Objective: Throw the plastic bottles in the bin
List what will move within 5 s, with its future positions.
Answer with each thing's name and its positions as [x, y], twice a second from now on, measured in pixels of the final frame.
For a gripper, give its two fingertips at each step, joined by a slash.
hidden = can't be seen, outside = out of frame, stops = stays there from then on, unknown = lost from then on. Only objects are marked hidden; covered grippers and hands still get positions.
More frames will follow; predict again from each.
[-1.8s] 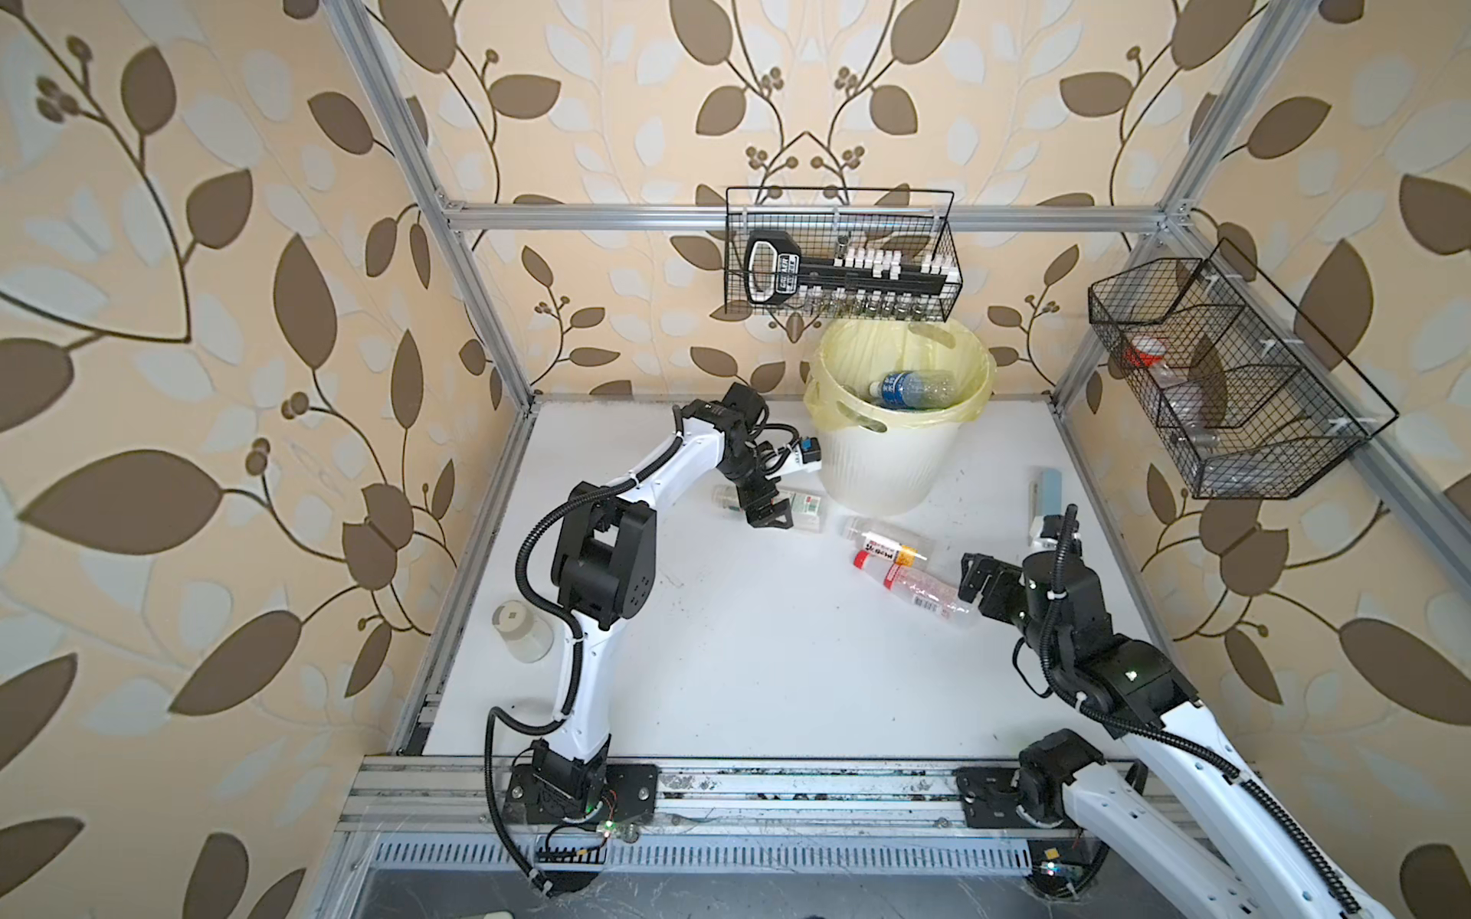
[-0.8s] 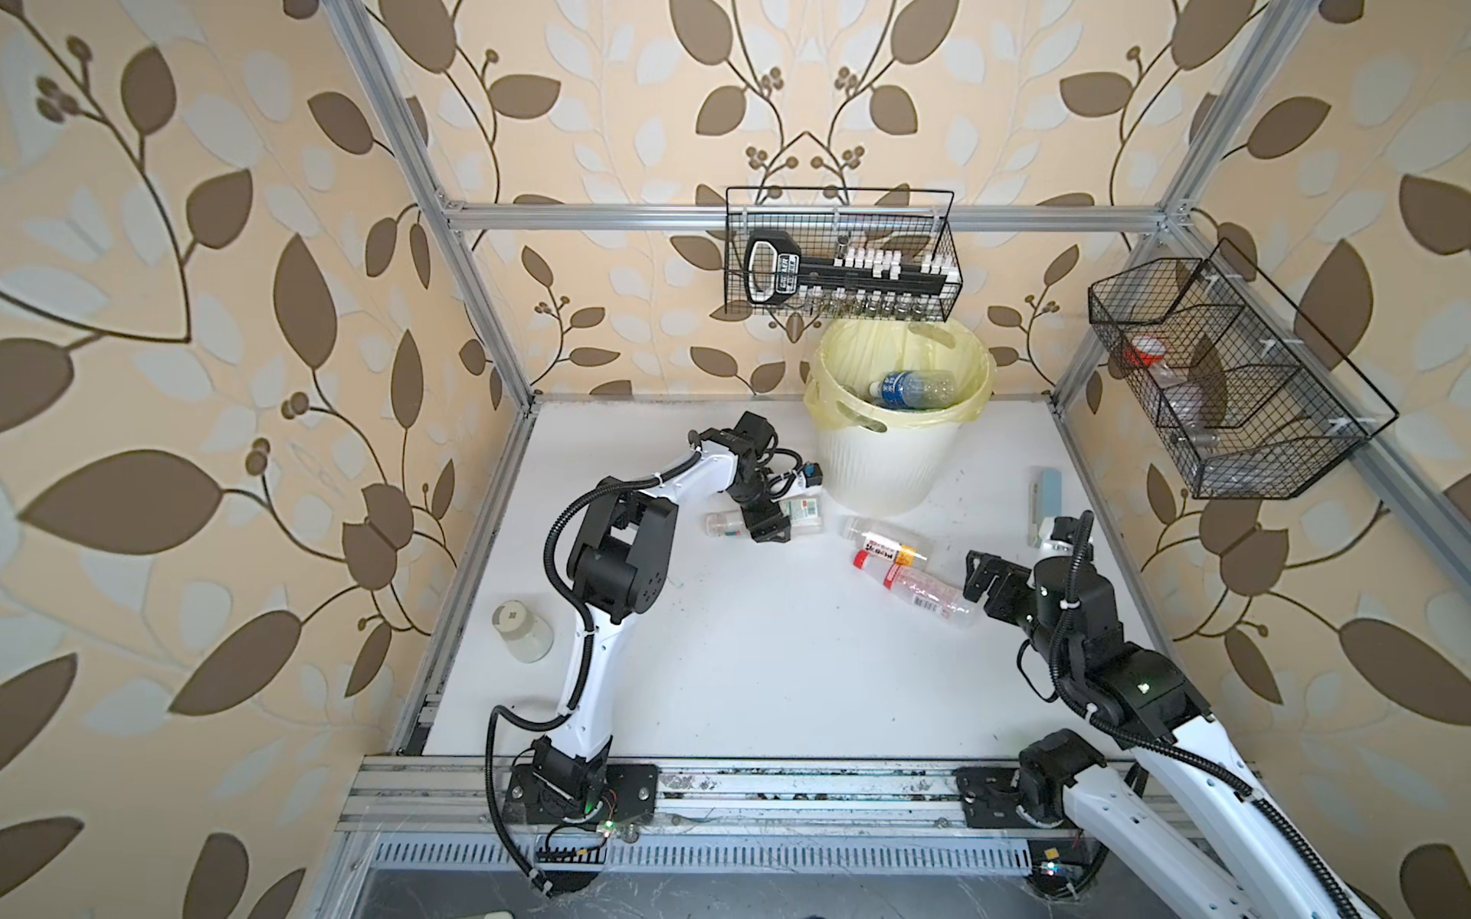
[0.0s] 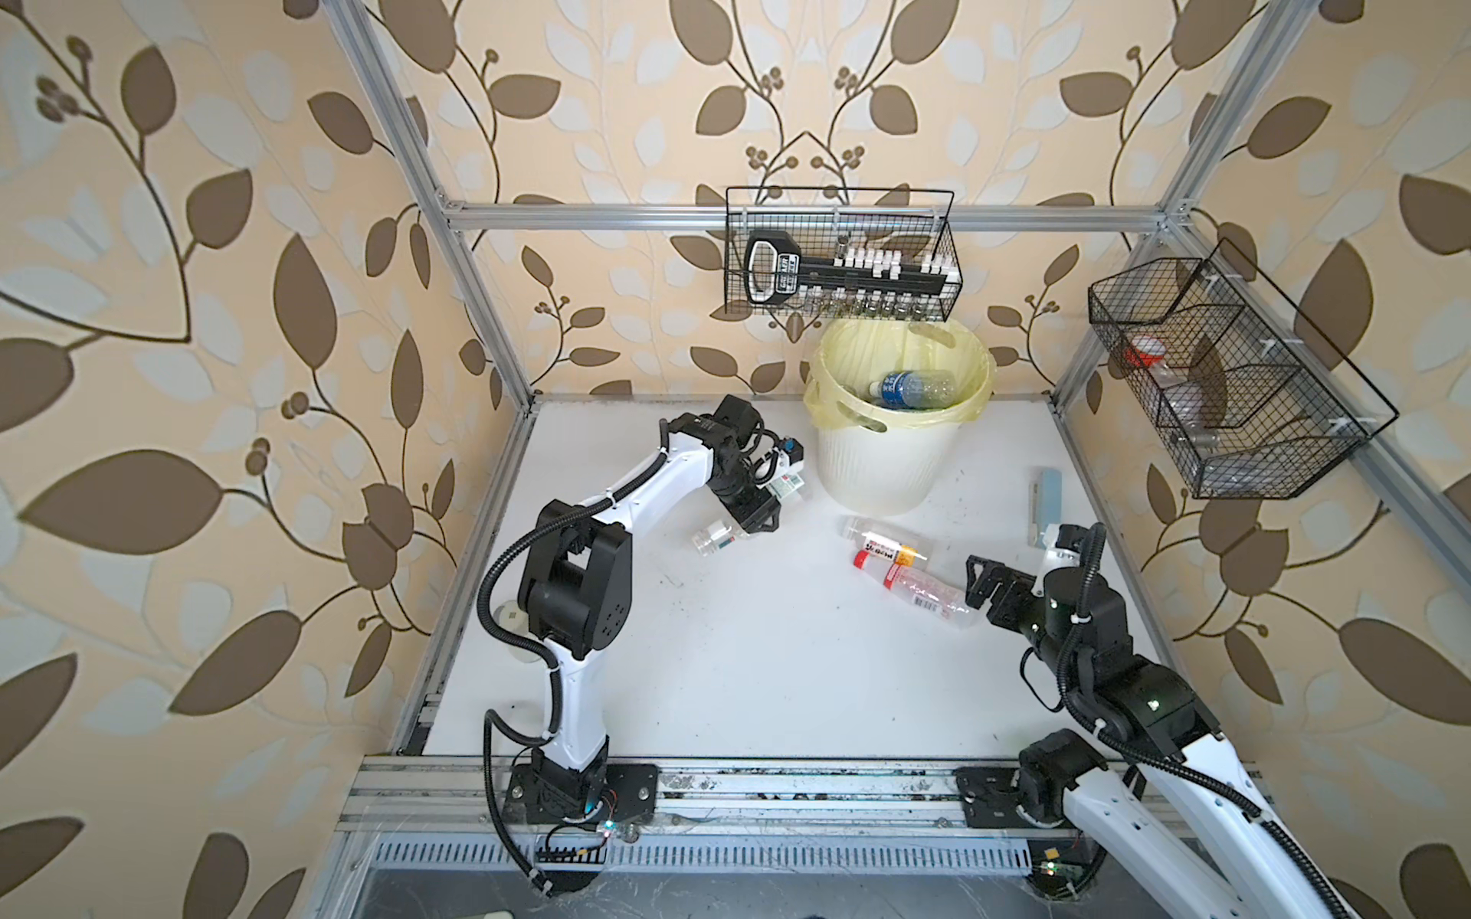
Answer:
clear square plastic bottle: [752, 510] [749, 492] [757, 450] [776, 412] [840, 393] [904, 374] [948, 363] [961, 363] stops
left gripper: [770, 531]/[756, 505] [768, 510]/[752, 485] [774, 467]/[758, 441] [790, 430]/[775, 404] [845, 418]/[832, 391] [900, 407]/[889, 378] [912, 377]/[915, 335] [853, 361]/[879, 302] [763, 480]/[785, 440] [704, 502]/[723, 458] [689, 510]/[705, 468]
right gripper: [968, 602]/[970, 558] [965, 609]/[965, 565] [969, 614]/[969, 569] [971, 618]/[971, 572] [967, 616]/[967, 573] [963, 614]/[963, 574] [958, 613]/[958, 573] [953, 609]/[953, 567] [958, 584]/[959, 544] [980, 461]/[986, 424] [977, 357]/[981, 322]

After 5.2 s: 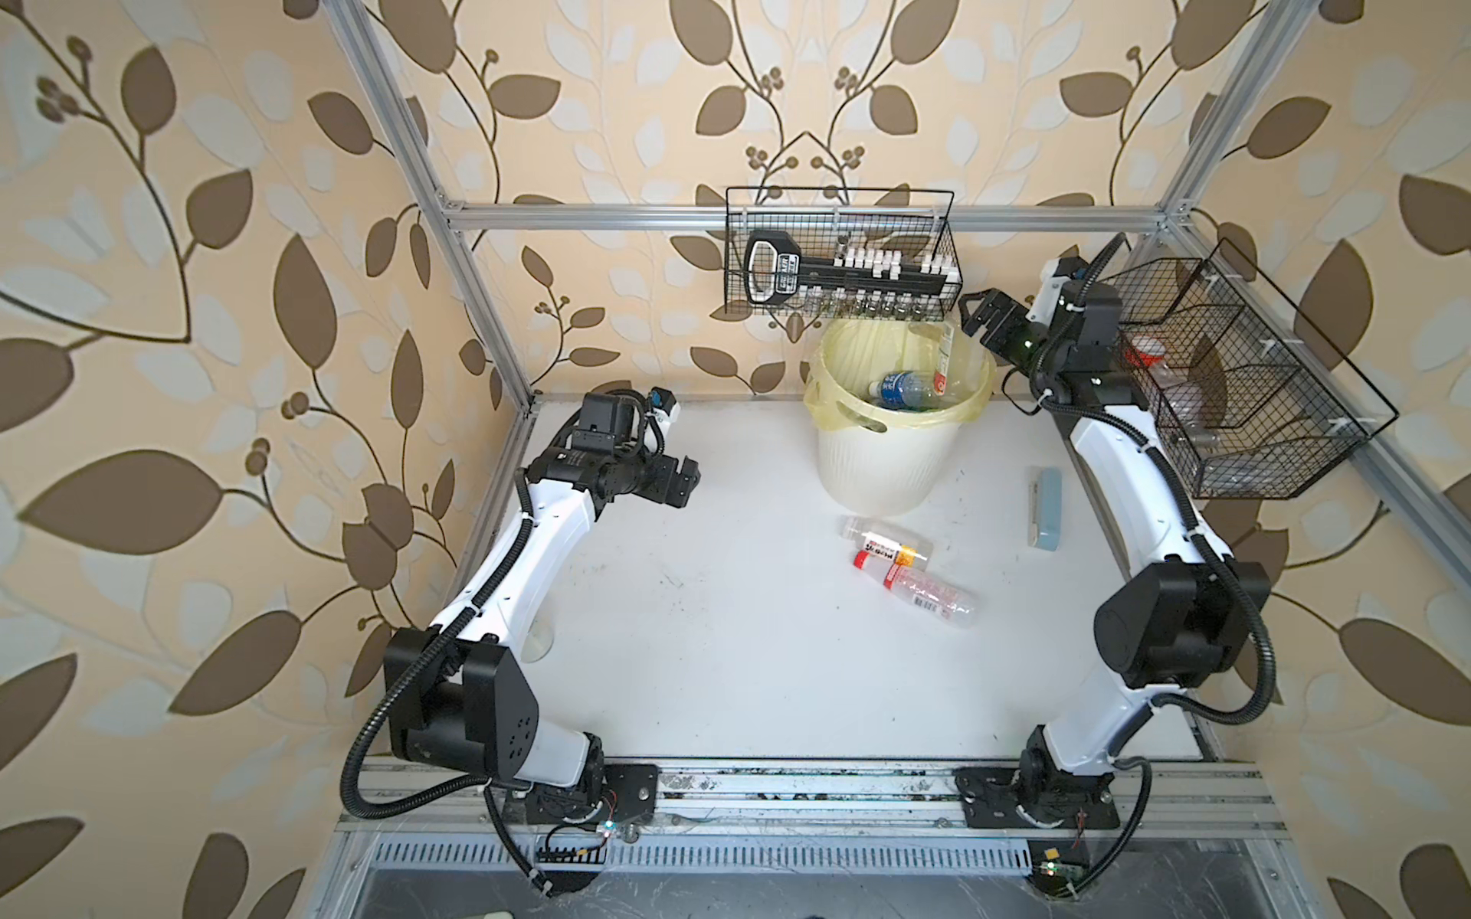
clear square plastic bottle: [961, 363] [895, 388] stops
red-capped plastic bottle: [917, 586] [917, 586] [917, 586] [917, 586] [917, 586] [917, 586] [906, 601] [891, 615] [908, 547] [948, 455] [948, 353]
orange-labelled plastic bottle: [887, 542] [887, 542] [887, 542] [887, 542] [887, 542] [887, 542] [887, 542] [889, 539] [890, 540] [881, 552] [868, 576]
left gripper: [683, 505]/[696, 464] [681, 500]/[691, 461] [682, 503]/[695, 463] [681, 525]/[698, 485] [683, 551]/[703, 519] [667, 546]/[686, 513] stops
right gripper: [965, 329]/[965, 294] [887, 357]/[878, 320] [938, 403]/[924, 358] [952, 515]/[948, 474] [919, 588]/[922, 547] [898, 607]/[897, 566] [885, 633]/[879, 592] [881, 651]/[882, 610] [900, 590]/[921, 570] [926, 492]/[962, 493] [917, 380]/[953, 369]

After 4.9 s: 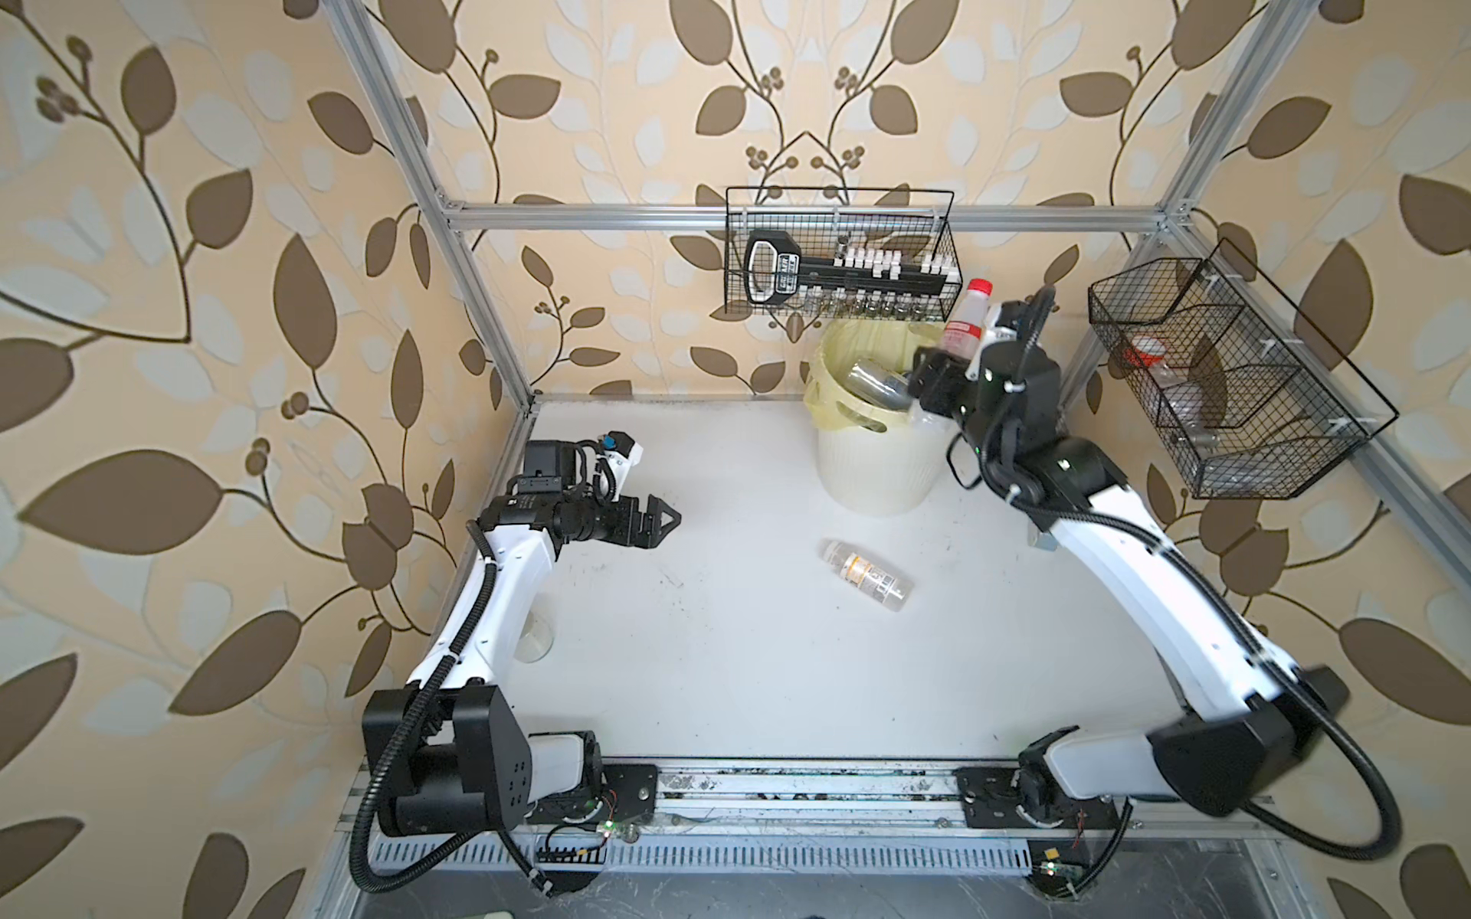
red-capped plastic bottle: [954, 349] [913, 376] [892, 391] stops
orange-labelled plastic bottle: [869, 574] [860, 585] [860, 583] [871, 569] [869, 567] [863, 570] [859, 570] [859, 571] [867, 548] [913, 504] [912, 455]
left gripper: [662, 547]/[678, 512] [680, 544]/[699, 512] [715, 546]/[738, 520] [741, 555]/[767, 532] [728, 569]/[754, 545] [714, 577]/[739, 551] [688, 565]/[710, 538] [673, 559]/[693, 532] [661, 555]/[682, 529] stops
right gripper: [912, 374]/[952, 368] [948, 416]/[965, 380] [956, 490]/[956, 442] [924, 566]/[920, 525] [900, 588]/[896, 547] [880, 605]/[874, 564] [865, 608]/[867, 568] [857, 609]/[867, 573] [855, 575]/[882, 563] [893, 530]/[925, 529] [895, 454]/[923, 440]

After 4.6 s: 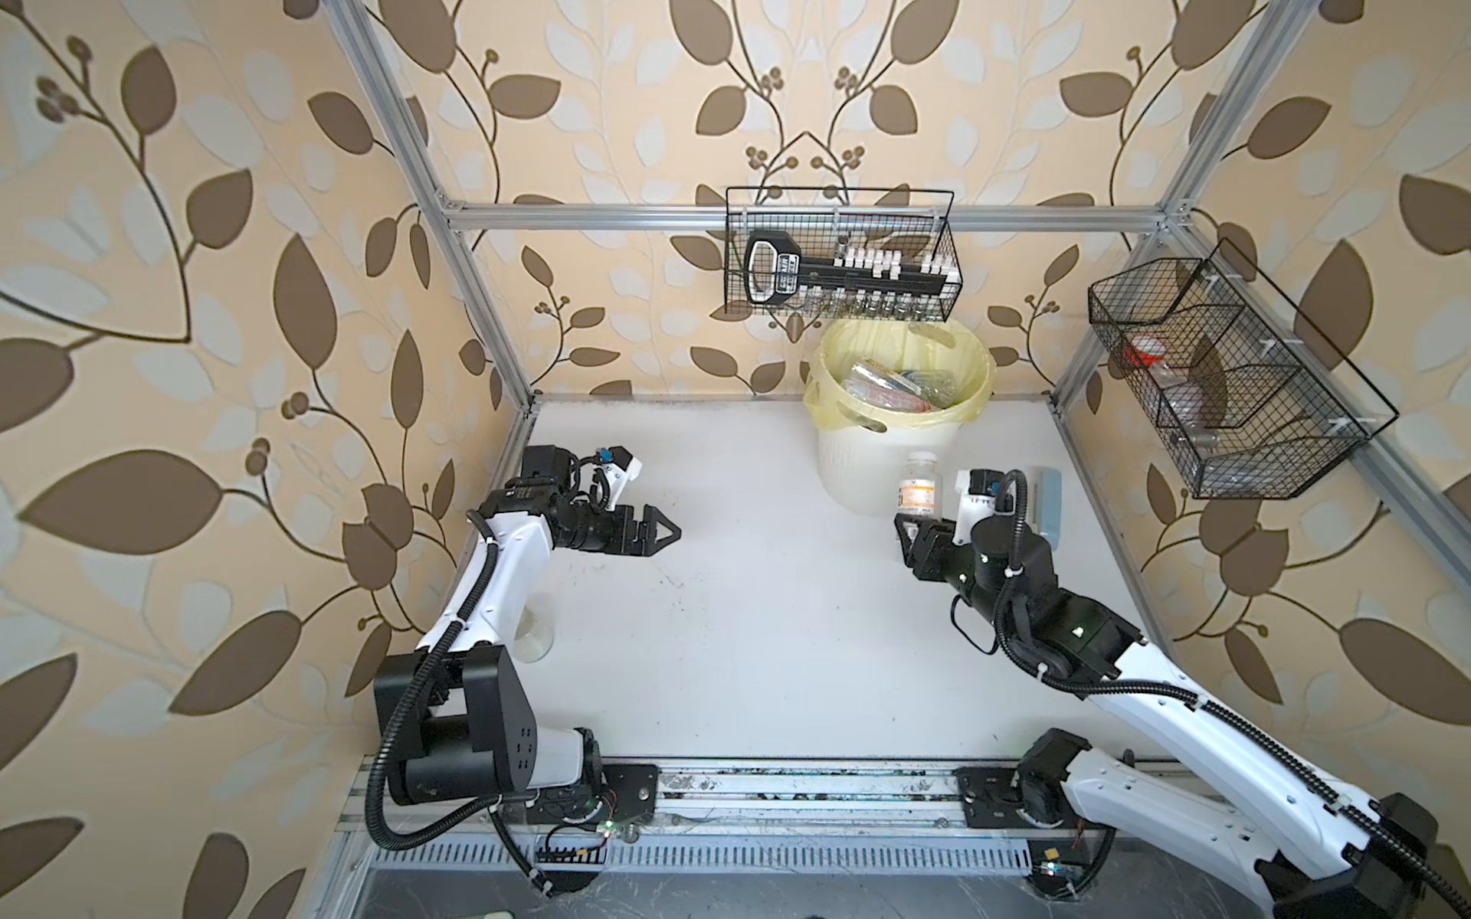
orange-labelled plastic bottle: [919, 499] [911, 448] [902, 397] [903, 377] [911, 377] stops
left gripper: [660, 551]/[678, 526] [657, 550]/[674, 524] [654, 549]/[670, 522] [649, 549]/[663, 520] [642, 548]/[652, 517] [634, 548]/[638, 515] [623, 553]/[616, 516] [624, 561]/[617, 524] [627, 560]/[620, 523] [639, 554]/[632, 517] [641, 508]/[637, 476]
right gripper: [899, 524]/[931, 524] [894, 443]/[922, 427] [889, 363]/[914, 330] [908, 372]/[930, 331] [944, 440]/[964, 397] [972, 502]/[991, 458] [971, 541]/[990, 497] [965, 572]/[979, 527] stops

